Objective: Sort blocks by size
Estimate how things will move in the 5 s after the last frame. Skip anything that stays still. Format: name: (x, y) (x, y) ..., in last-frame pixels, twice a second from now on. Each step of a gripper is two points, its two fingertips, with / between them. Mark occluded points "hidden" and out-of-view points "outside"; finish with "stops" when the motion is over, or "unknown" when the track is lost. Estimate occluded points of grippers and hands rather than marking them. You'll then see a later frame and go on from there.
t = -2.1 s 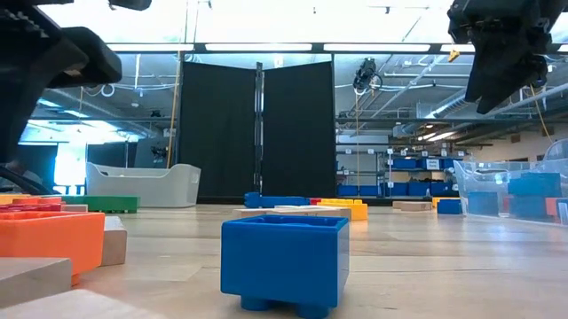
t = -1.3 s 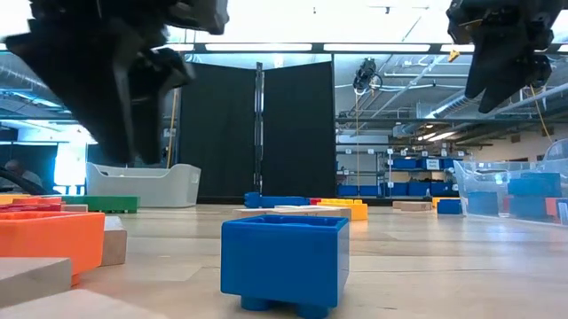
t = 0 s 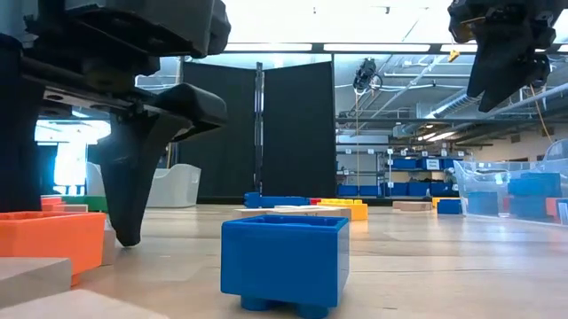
plain wooden block: (80, 241) (62, 154) (44, 67) hidden hidden hidden hidden hidden hidden hidden hidden
robot's left gripper: (125, 246)/(29, 268) (113, 247)/(72, 257) (131, 98)/(124, 87) outside outside outside outside (186, 35)/(181, 24) (193, 82)/(182, 80) (187, 108)/(180, 101) (203, 94)/(200, 82)
robot's right gripper: (472, 97)/(482, 112) (471, 97)/(482, 112) (469, 95)/(480, 111) (464, 92)/(475, 108) (461, 91)/(473, 108) (463, 92)/(474, 108) (492, 102)/(503, 116) (554, 57)/outside outside outside outside

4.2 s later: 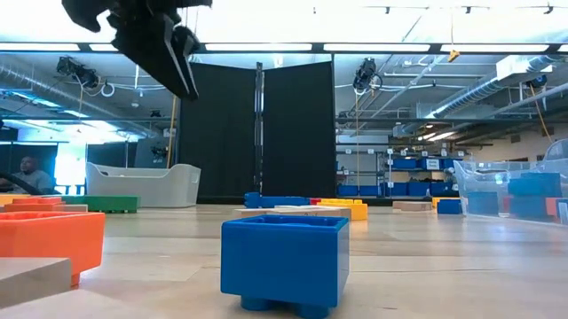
robot's left gripper: (194, 98)/(185, 96) (194, 103)/(189, 93) (211, 87)/(209, 74) (215, 83)/(214, 69) (216, 83)/(214, 69) (230, 67)/(229, 51) (230, 69)/(231, 53) (230, 69)/(231, 53) (233, 65)/(233, 49) (247, 46)/(248, 27) (274, 5)/outside
robot's right gripper: outside outside outside outside outside outside outside outside outside outside (562, 130)/(557, 142)

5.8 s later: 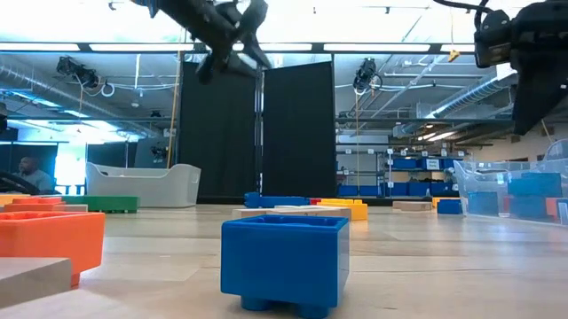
long blue toy brick: (283, 202) (283, 202) (283, 202) (281, 202) (277, 202) (273, 202) (251, 194) (217, 181) (183, 168) hidden hidden
robot's left gripper: (261, 75)/(271, 66) (275, 124)/(293, 114) (300, 153)/(317, 147) (283, 181)/(305, 178) (281, 201)/(302, 199) (276, 206)/(294, 206) (275, 204)/(284, 204) (247, 147)/(256, 146) (178, 148)/(190, 148) (168, 175)/(190, 173) (185, 160)/(205, 157)
robot's right gripper: (517, 122)/(518, 135) (498, 125)/(509, 136) (483, 129)/(499, 139) stops

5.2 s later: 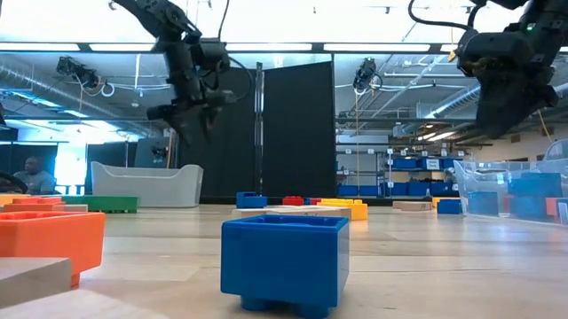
plain wooden block: (415, 206) (415, 206) (415, 206) (415, 206) (415, 206) (414, 199) (402, 159) (377, 89) (357, 65) (355, 61) (341, 51)
robot's left gripper: (191, 147)/(210, 144) (207, 135)/(222, 133) (214, 130)/(229, 130) (214, 130)/(229, 129) (220, 128)/(235, 127) (224, 126)/(240, 125) (235, 122)/(251, 119) (277, 89)/(292, 82) (308, 80)/(323, 73) (337, 58)/(350, 55) (341, 55)/(355, 51)
robot's right gripper: (478, 131)/(491, 139) (404, 101)/(415, 112) (391, 126)/(397, 129) (412, 182)/(400, 179) (420, 208)/(402, 205) (419, 213)/(409, 211) (388, 158)/(386, 158) (368, 72)/(373, 77) (346, 49)/(352, 55) (349, 47)/(356, 52) (335, 36)/(341, 42)

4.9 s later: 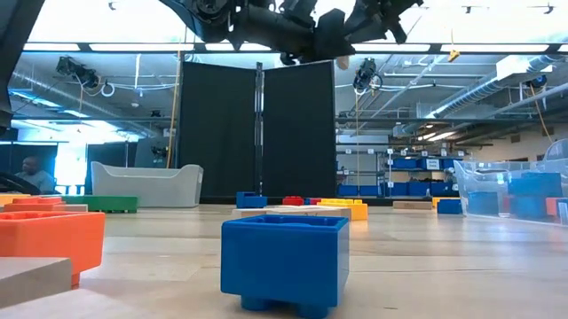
plain wooden block: (342, 51) (338, 51) (338, 55) (267, 26) (172, 10) hidden hidden hidden hidden hidden hidden
robot's left gripper: (341, 53)/(355, 49) (343, 57)/(350, 55) (342, 63)/(346, 61) (272, 40)/(275, 37) (174, 25)/(179, 20) outside outside outside outside (102, 45)/(107, 18) (179, 60)/(190, 40)
robot's right gripper: (337, 38)/(343, 44) (336, 38)/(342, 43) (339, 32)/(352, 47) (373, 33)/(388, 51) (378, 16)/(387, 38) outside/(390, 26) outside/(395, 17) outside/(403, 23) (421, 8)/(421, 32) (427, 13)/(428, 34) (427, 13)/(428, 34)

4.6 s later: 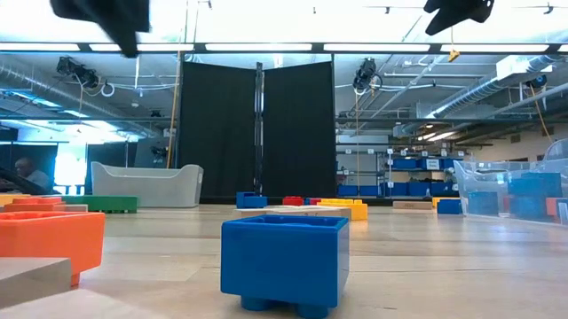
long green toy brick: (99, 204) (99, 204) (99, 204) (99, 204) (99, 204) (99, 204) (99, 204) (99, 204) (117, 191) (143, 163) (153, 159)
robot's left gripper: (128, 55)/(138, 32) (169, 75)/(179, 62) (137, 119)/(144, 115) (127, 139)/(126, 140) (142, 140)/(137, 142) (165, 145)/(160, 150) (142, 193)/(135, 196) (126, 216)/(115, 221) (129, 206)/(123, 208) (164, 155)/(166, 152) (159, 156)/(167, 154)
robot's right gripper: (427, 13)/(428, 34) (427, 13)/(428, 34) (427, 19)/(429, 38) (413, 33)/(420, 48) (406, 44)/(415, 56) (404, 49)/(414, 60) (401, 56)/(412, 66) stops

